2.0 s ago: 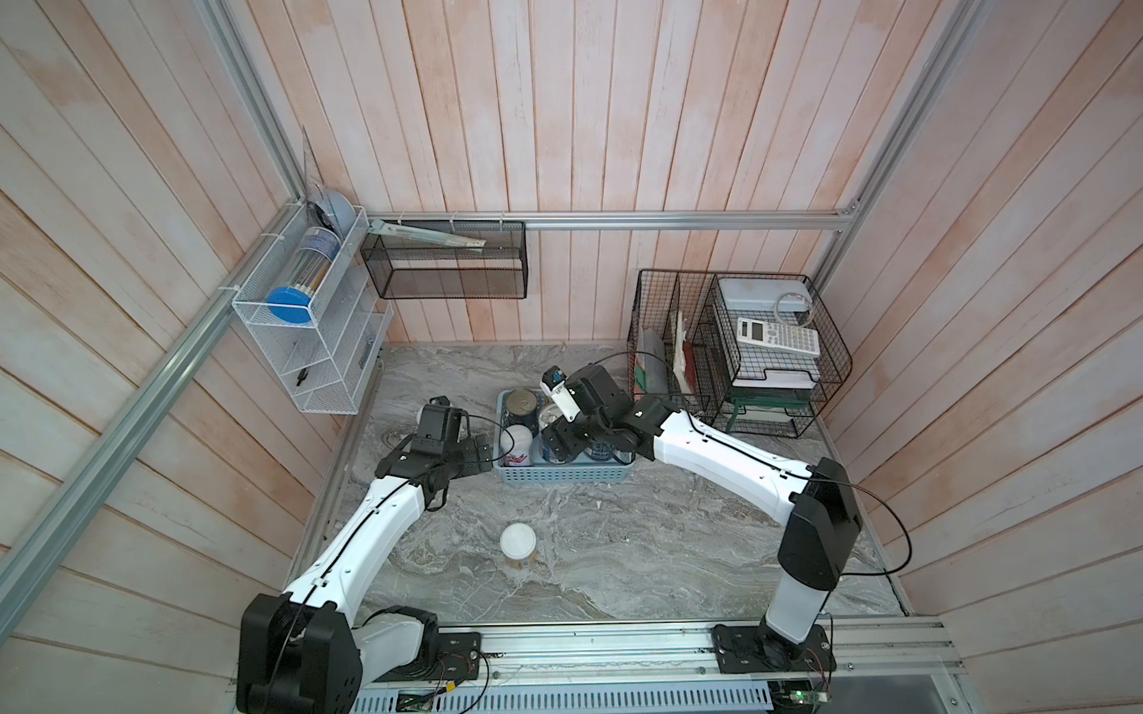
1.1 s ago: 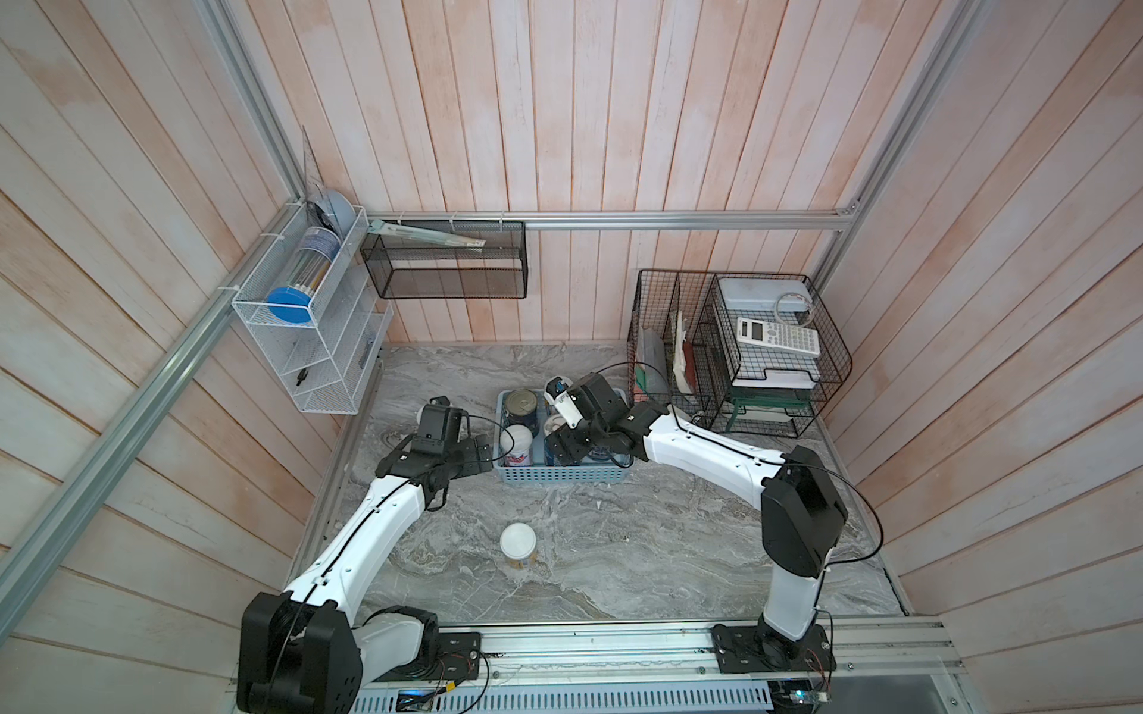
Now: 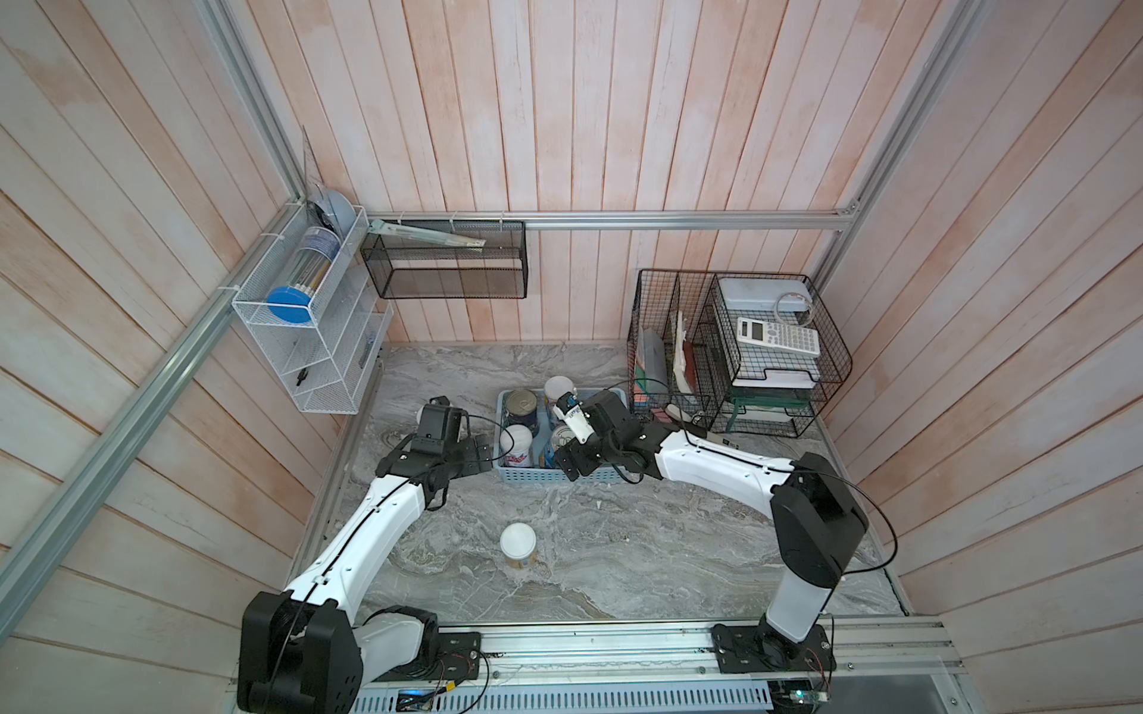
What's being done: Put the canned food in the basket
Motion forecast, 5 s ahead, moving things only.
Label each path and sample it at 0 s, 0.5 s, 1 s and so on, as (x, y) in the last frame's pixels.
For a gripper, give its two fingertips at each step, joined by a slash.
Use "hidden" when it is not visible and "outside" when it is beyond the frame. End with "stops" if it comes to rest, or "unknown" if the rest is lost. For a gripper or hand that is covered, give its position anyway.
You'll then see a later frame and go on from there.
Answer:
robot's right gripper: (553, 460)/(582, 436) (545, 454)/(574, 429) (536, 458)/(566, 432) (538, 458)/(568, 431) (543, 449)/(575, 422) (528, 540)/(551, 497) (511, 568)/(533, 526) (509, 568)/(527, 531) (526, 546)/(536, 527) (521, 531)/(542, 491) (514, 552)/(533, 512)

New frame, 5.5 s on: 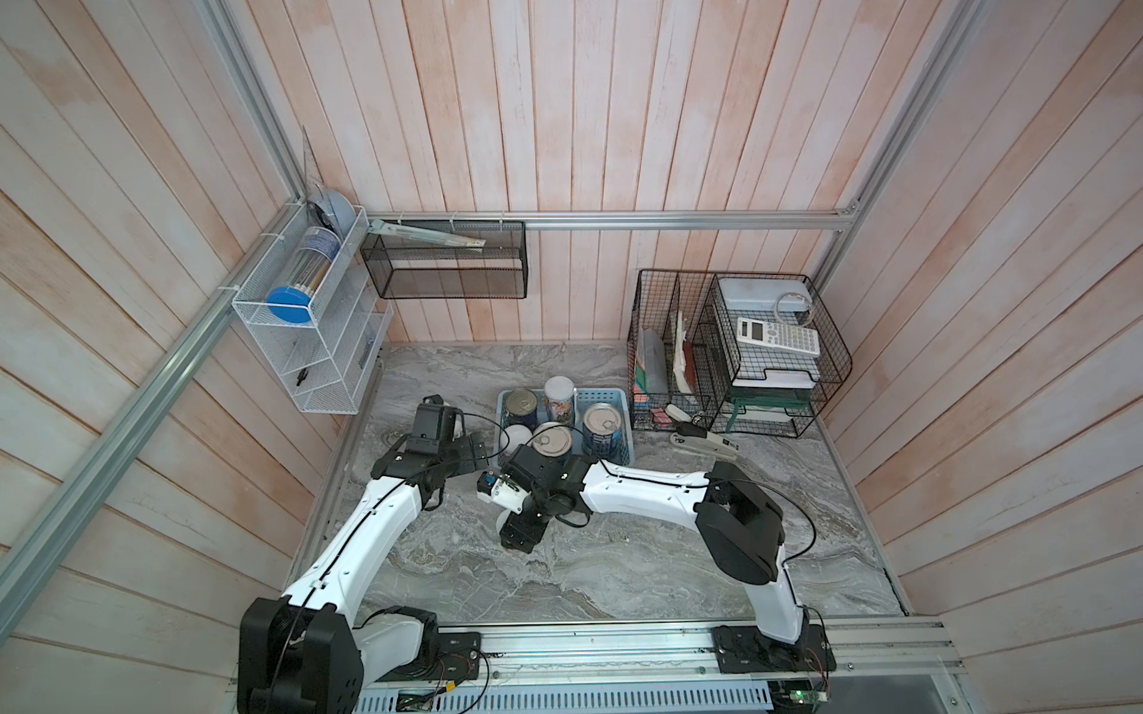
small can with white lid: (513, 528) (552, 480) (585, 437) (593, 417) (601, 397) (605, 390) (604, 401) (602, 405) stops
robot's right gripper: (504, 545)/(520, 514) (516, 533)/(532, 503) (583, 433)/(609, 411) (593, 388)/(619, 373) (594, 383)/(620, 369) (588, 394)/(612, 381) (589, 403)/(613, 390) stops

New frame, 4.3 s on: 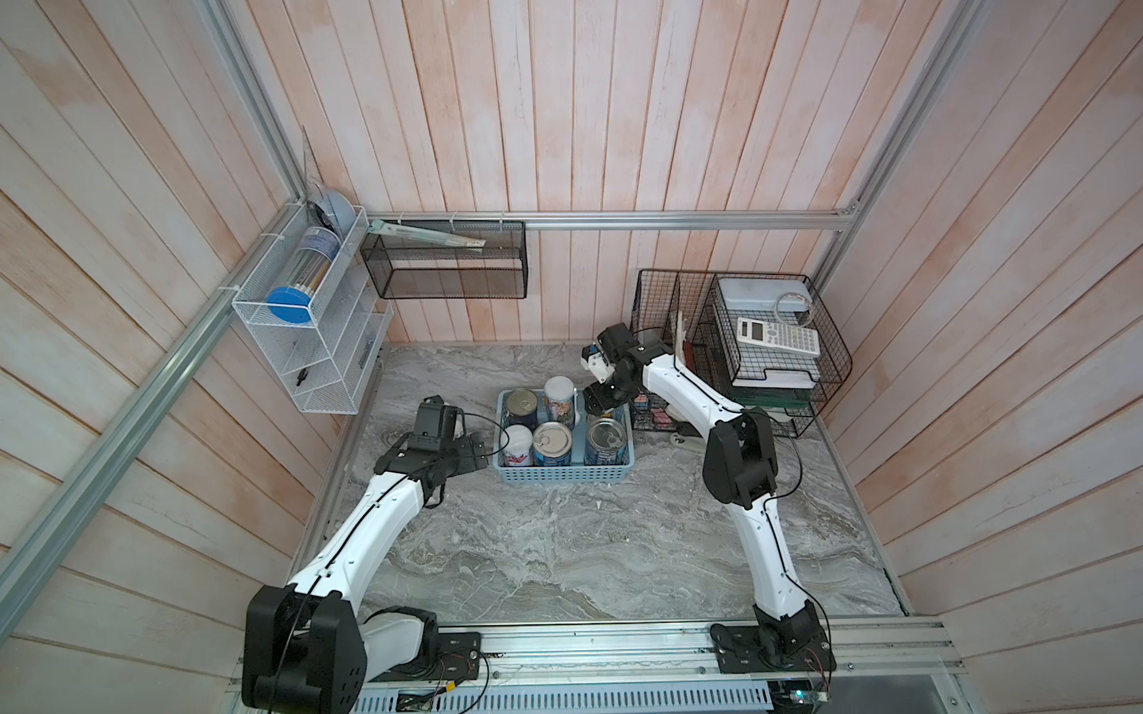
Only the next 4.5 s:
robot's left gripper: (435, 460)/(479, 449) (435, 460)/(480, 450) (435, 460)/(479, 450) (430, 454)/(475, 442) (420, 429)/(461, 409) (399, 443)/(441, 423) (382, 435)/(428, 417) (391, 458)/(435, 443) (390, 446)/(433, 429) (390, 447)/(434, 430)
robot's right gripper: (587, 410)/(610, 399) (586, 409)/(612, 397) (588, 405)/(616, 392) (616, 367)/(655, 353) (679, 389)/(726, 384) (716, 430)/(763, 438) (731, 444)/(779, 452) (741, 438)/(789, 449) stops

